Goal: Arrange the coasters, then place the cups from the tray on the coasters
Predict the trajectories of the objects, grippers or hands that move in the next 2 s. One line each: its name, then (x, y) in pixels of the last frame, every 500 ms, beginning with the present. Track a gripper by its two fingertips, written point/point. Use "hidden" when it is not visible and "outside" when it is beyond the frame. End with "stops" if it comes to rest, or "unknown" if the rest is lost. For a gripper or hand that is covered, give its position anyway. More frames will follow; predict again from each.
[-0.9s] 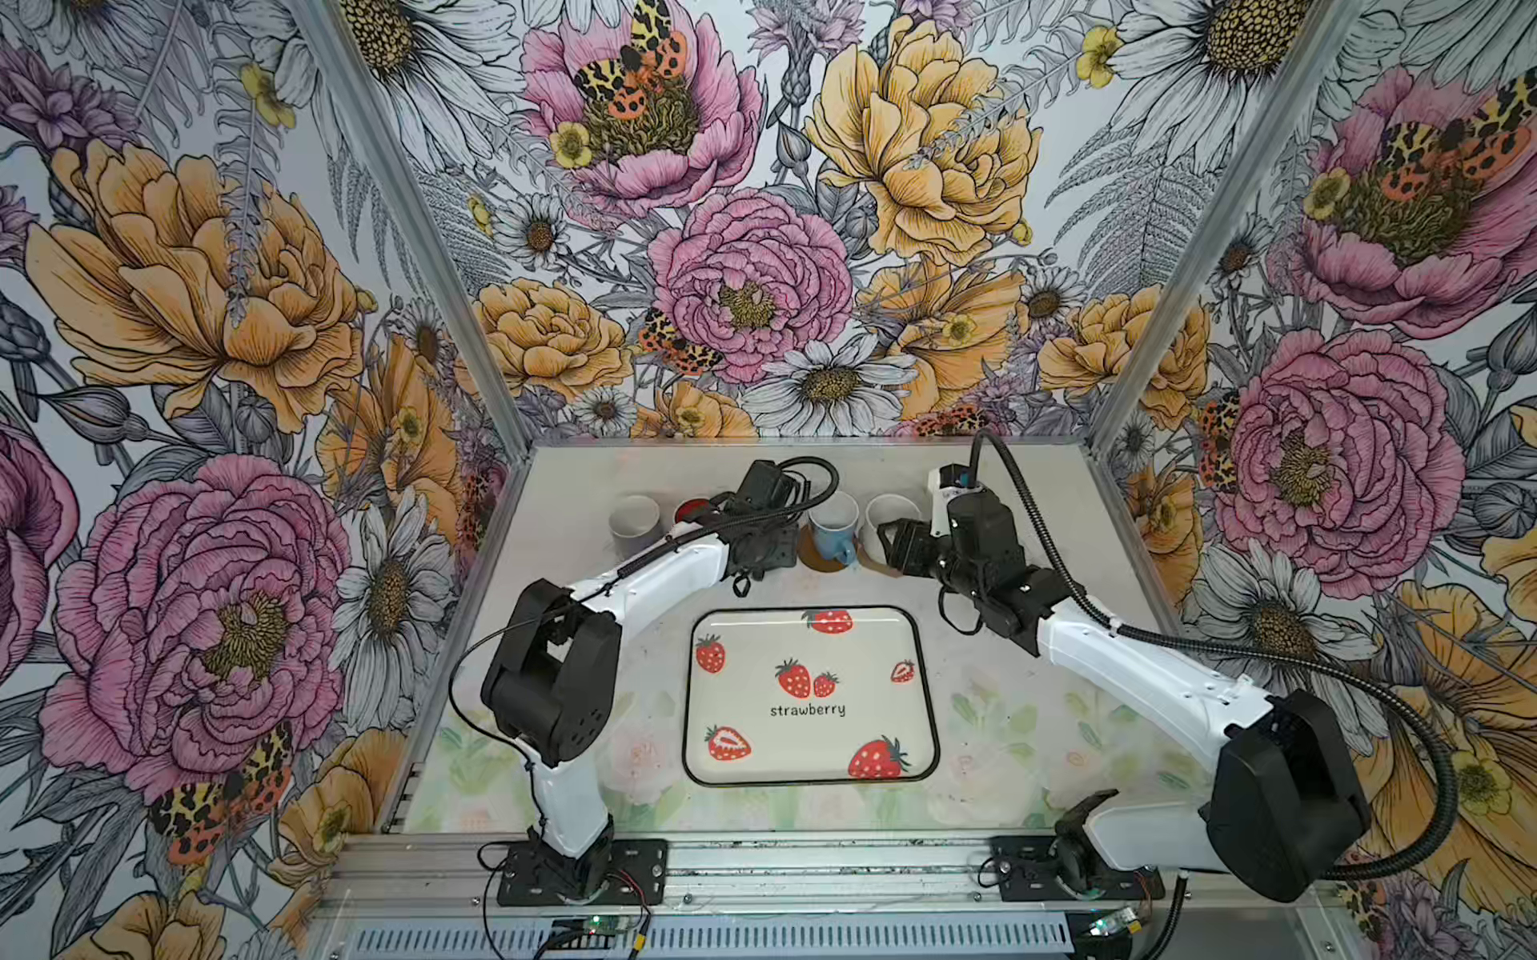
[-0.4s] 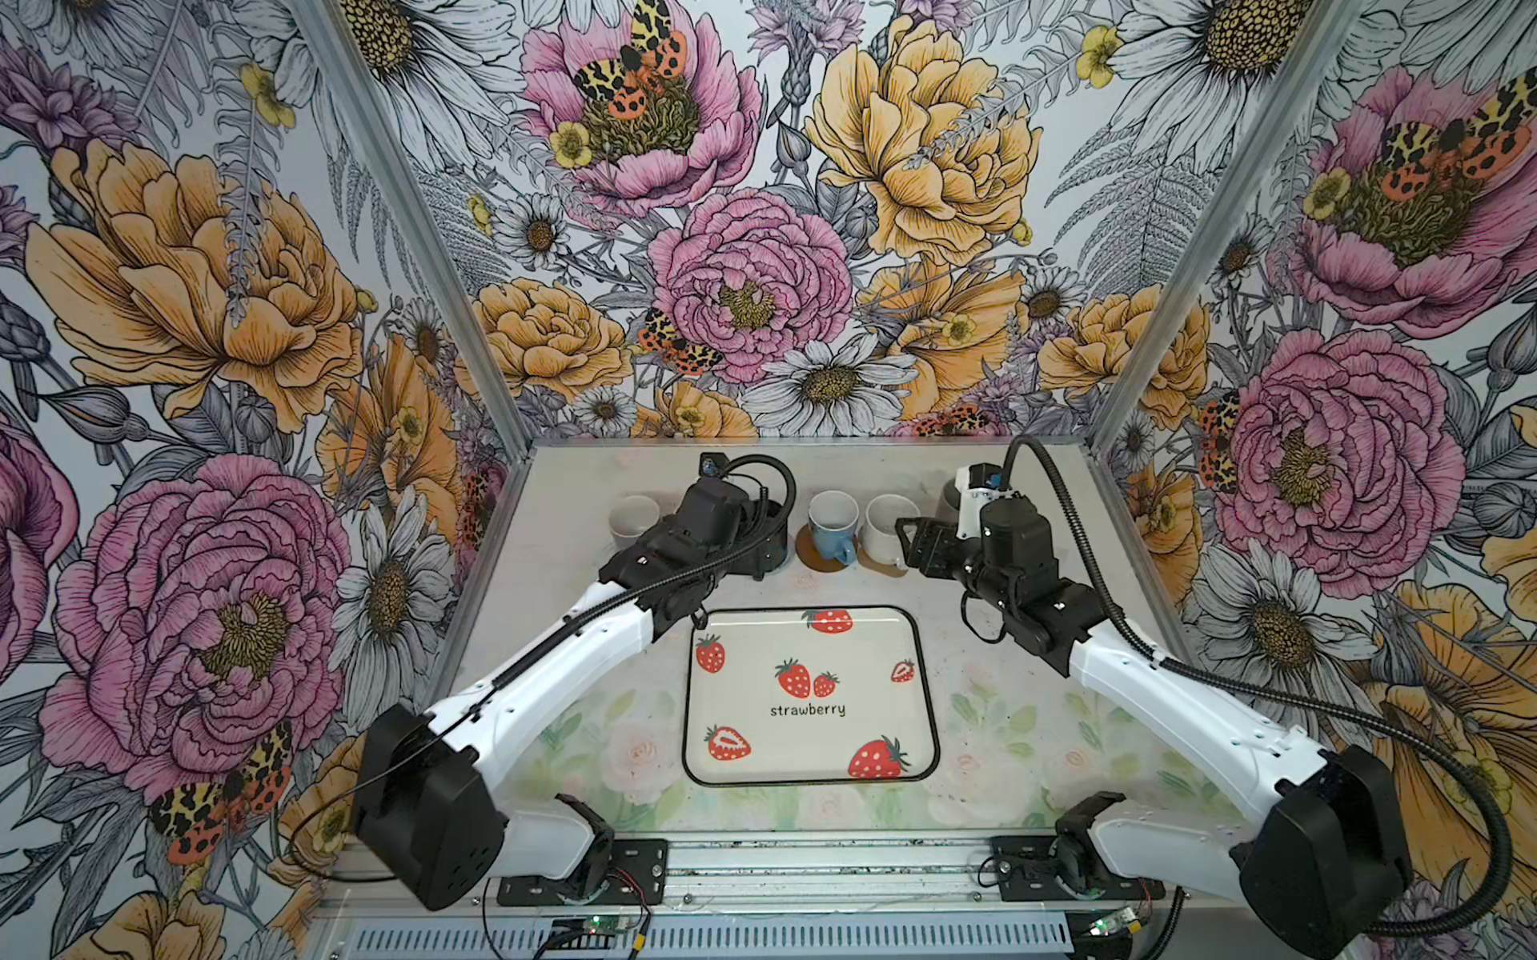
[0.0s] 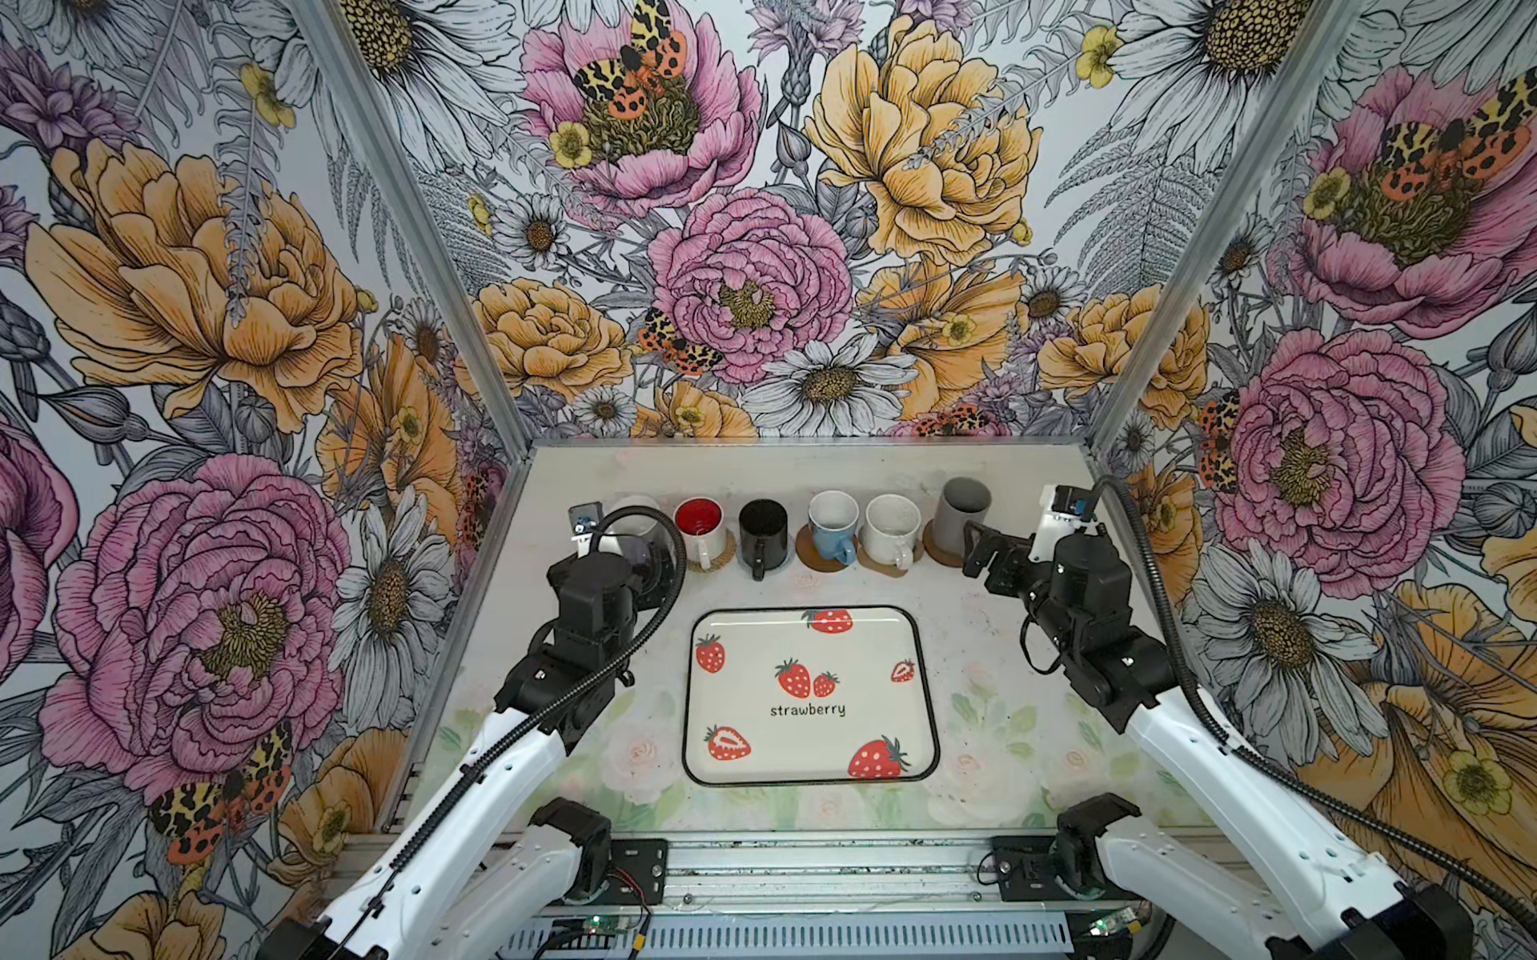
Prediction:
robot's left gripper: (588, 552)/(659, 539) (553, 583)/(618, 567) (566, 568)/(629, 557) stops
robot's right gripper: (966, 525)/(1028, 538) (986, 570)/(1053, 572) (1006, 572)/(1068, 578) (994, 564)/(1053, 566) (996, 562)/(1056, 565)

